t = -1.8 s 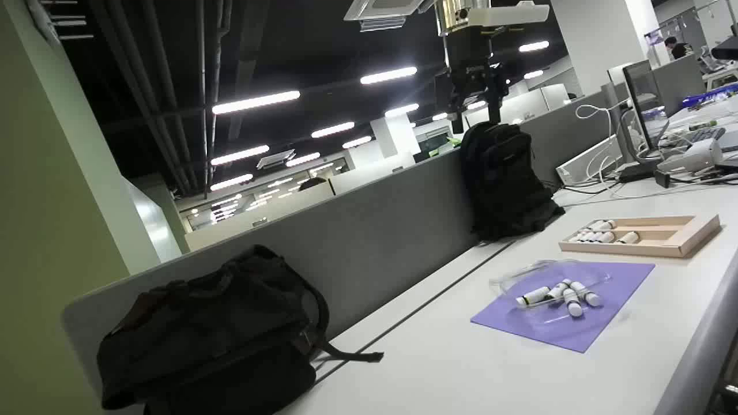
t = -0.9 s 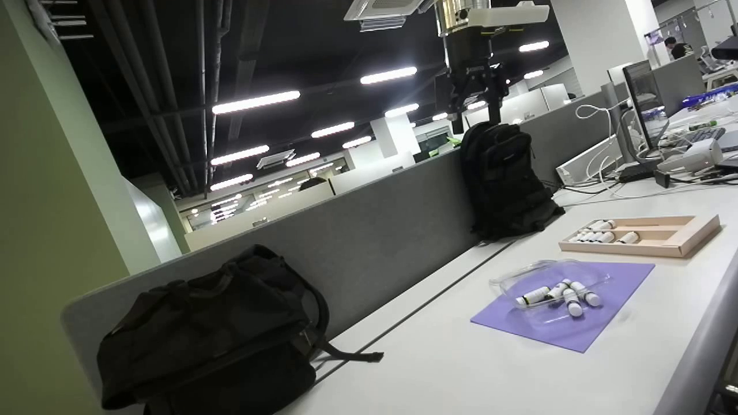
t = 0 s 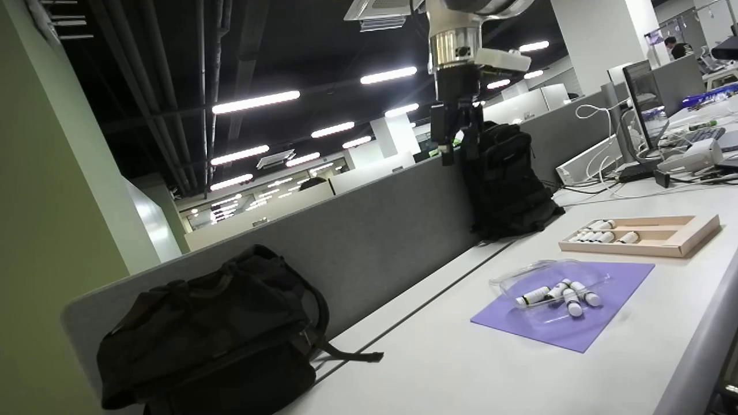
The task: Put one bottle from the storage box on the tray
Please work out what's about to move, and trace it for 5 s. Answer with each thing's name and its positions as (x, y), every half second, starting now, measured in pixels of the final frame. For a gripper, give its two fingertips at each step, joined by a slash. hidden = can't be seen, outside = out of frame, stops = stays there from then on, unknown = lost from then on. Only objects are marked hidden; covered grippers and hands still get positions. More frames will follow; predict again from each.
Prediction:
gripper: (470, 159)/(449, 166) (505, 219)/(507, 229) (516, 221)/(527, 233) (521, 224)/(535, 236) (541, 245)/(563, 256) (543, 270)/(571, 280) (536, 289)/(568, 299) (536, 294)/(567, 306) (535, 294)/(567, 305) (537, 289)/(567, 301) (548, 296)/(565, 302)

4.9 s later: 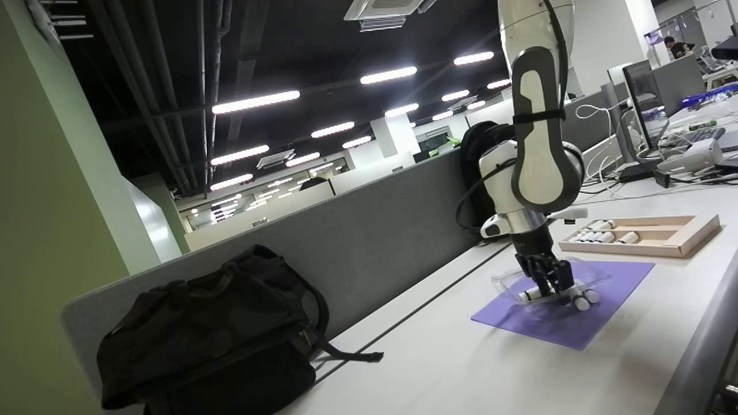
small white bottle: (562, 289) (553, 277) (545, 264) (545, 250) (575, 234) (606, 218) (628, 212) (640, 214) (646, 222) (646, 231) (639, 235)
gripper: (546, 294)/(565, 302) (553, 298)/(562, 302) (533, 286)/(539, 290) (525, 254)/(530, 258) (571, 230)/(577, 234) (605, 219)/(611, 222) (608, 222)/(614, 225) (625, 224)/(634, 227) (631, 228)/(641, 231) (635, 239)/(645, 242) (625, 243)/(635, 246)

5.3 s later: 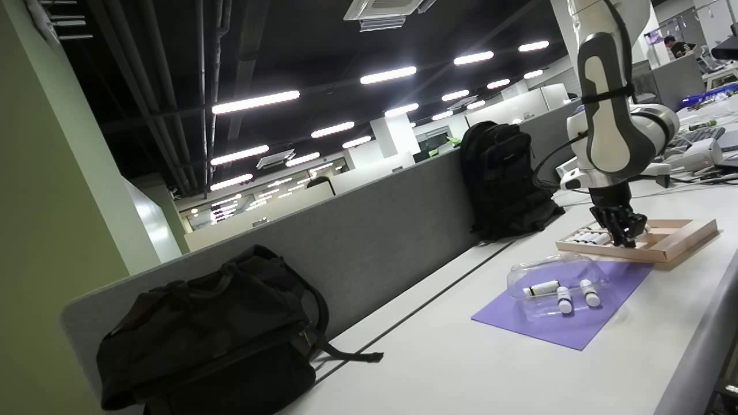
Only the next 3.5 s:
gripper: (620, 243)/(630, 247) (613, 241)/(622, 245) (606, 240)/(614, 244) (606, 240)/(614, 244) (613, 241)/(621, 245) (614, 242)/(624, 247) (611, 230)/(632, 243) (615, 209)/(634, 220)

